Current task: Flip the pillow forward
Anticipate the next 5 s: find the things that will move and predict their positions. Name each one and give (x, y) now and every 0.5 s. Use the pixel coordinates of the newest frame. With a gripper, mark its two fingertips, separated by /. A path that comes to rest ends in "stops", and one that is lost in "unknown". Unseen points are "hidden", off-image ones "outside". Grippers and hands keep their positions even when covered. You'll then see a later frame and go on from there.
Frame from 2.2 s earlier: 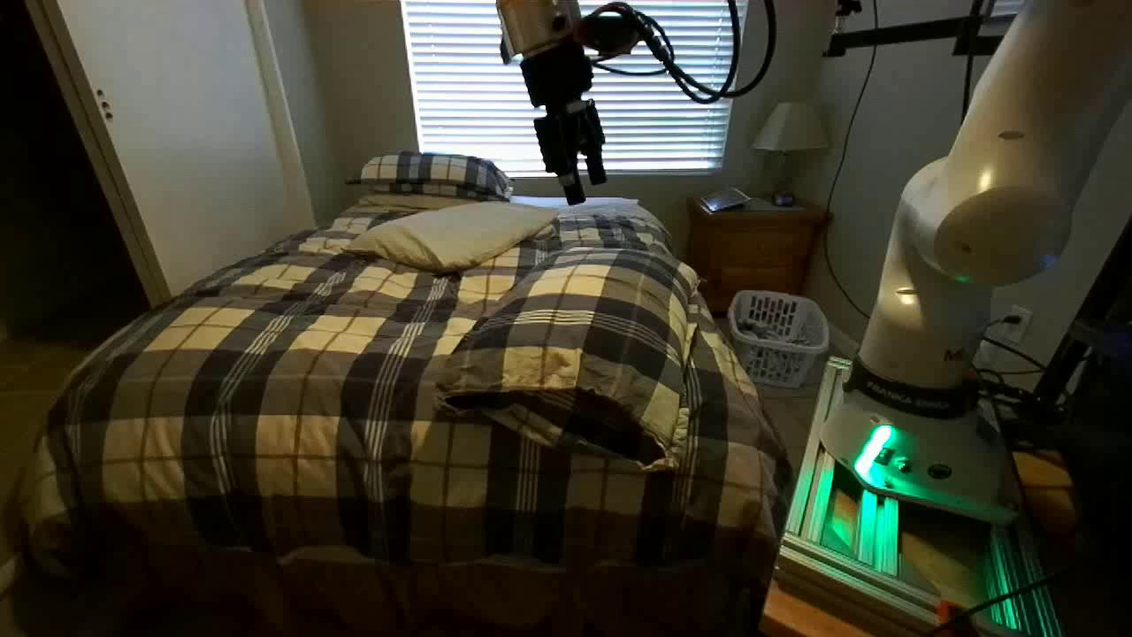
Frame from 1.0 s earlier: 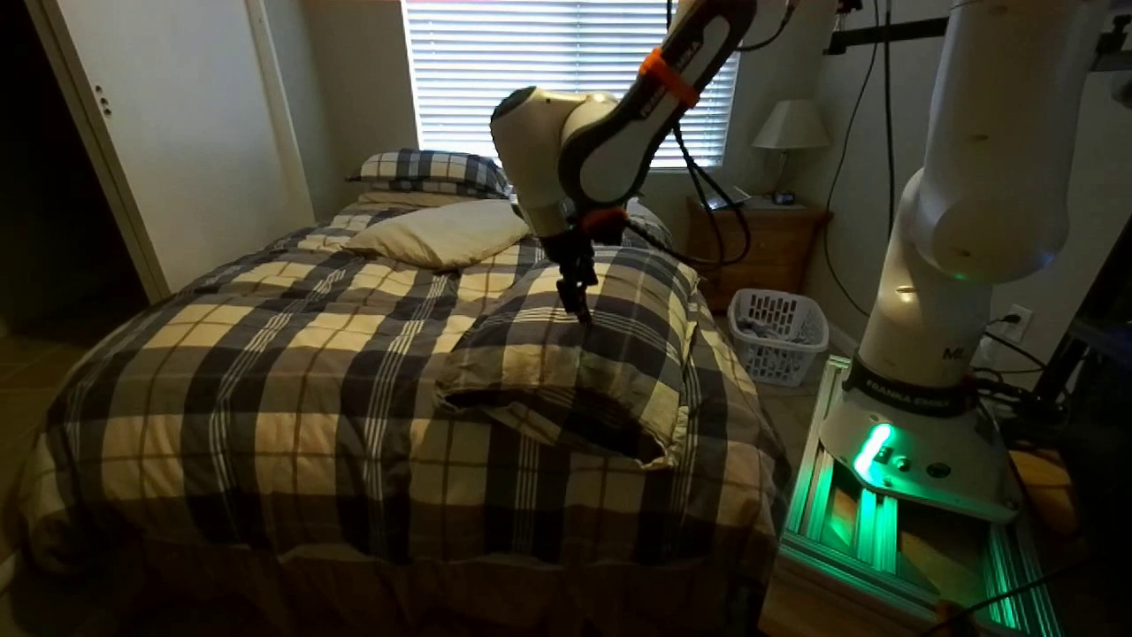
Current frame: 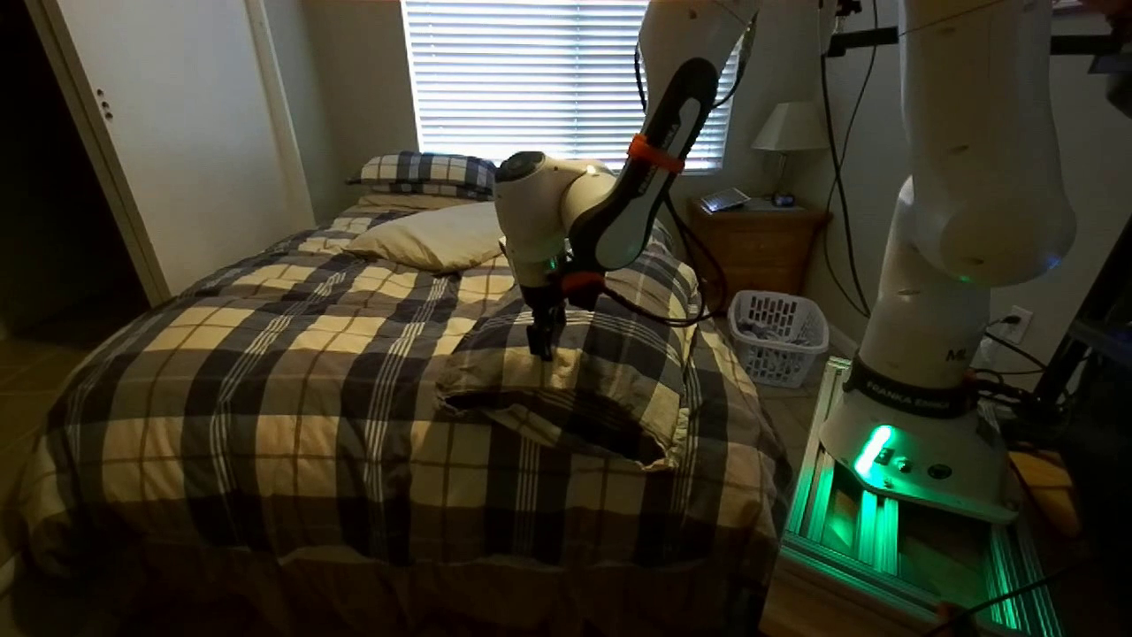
plaid pillow: (580, 349) (580, 349) (580, 349) (580, 349) (580, 349) (580, 351) (580, 352) (580, 350) (580, 349) (578, 337) (577, 313)
gripper: (559, 323)/(547, 358) (562, 327)/(549, 364) (566, 323)/(555, 365) (551, 334)/(545, 377) (538, 343)/(533, 387) (540, 355)/(532, 399) (541, 364)/(535, 393) (535, 374)/(534, 381) (533, 371)/(533, 375) (527, 341)/(527, 346) (539, 275)/(540, 280)

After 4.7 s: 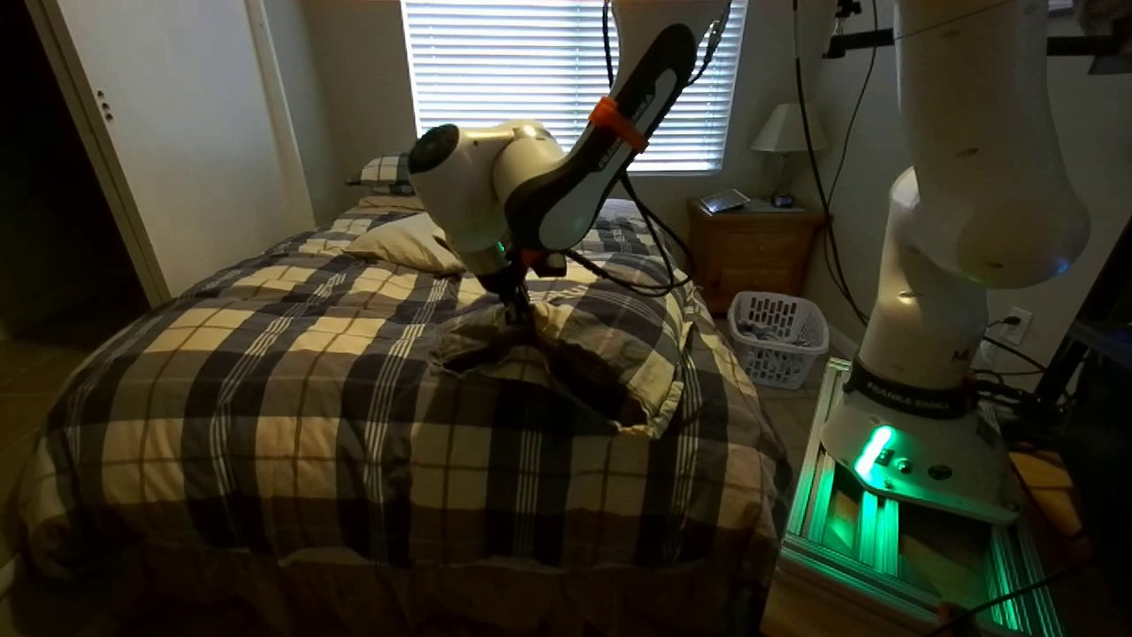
plaid pillow: (577, 331) (578, 298) (578, 294) (573, 299) (578, 265) (583, 229) (617, 193) (619, 195) (633, 188) (648, 181) (646, 182)
gripper: (528, 315)/(528, 319) (539, 248)/(540, 253) (538, 243)/(539, 248) (534, 250)/(536, 255) (528, 231)/(529, 236) (547, 134)/(548, 139) (619, 54)/(619, 60) (622, 58)/(621, 63) (655, 57)/(655, 62) (676, 30)/(675, 36) (672, 41)/(671, 46)

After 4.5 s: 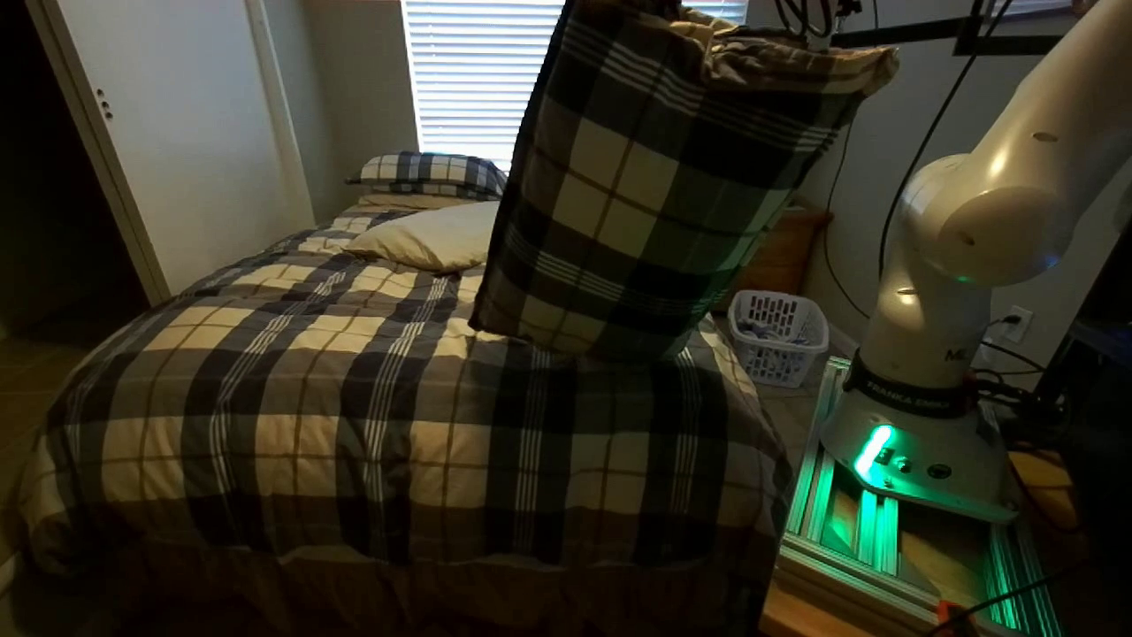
plaid pillow: (649, 180) (645, 182) (642, 183) (638, 184) (633, 186) (629, 187) (624, 198) (621, 204) (619, 207) (620, 258) (615, 278)
gripper: (676, 31)/(675, 36) (672, 41)/(671, 46) (669, 36)/(668, 41) (651, 46)/(649, 51) (639, 45)/(637, 49) (641, 45)/(639, 50) (635, 66)/(634, 70) (628, 72)/(627, 76) (628, 70)/(627, 76) (620, 30)/(612, 56) (638, 40)/(619, 68)

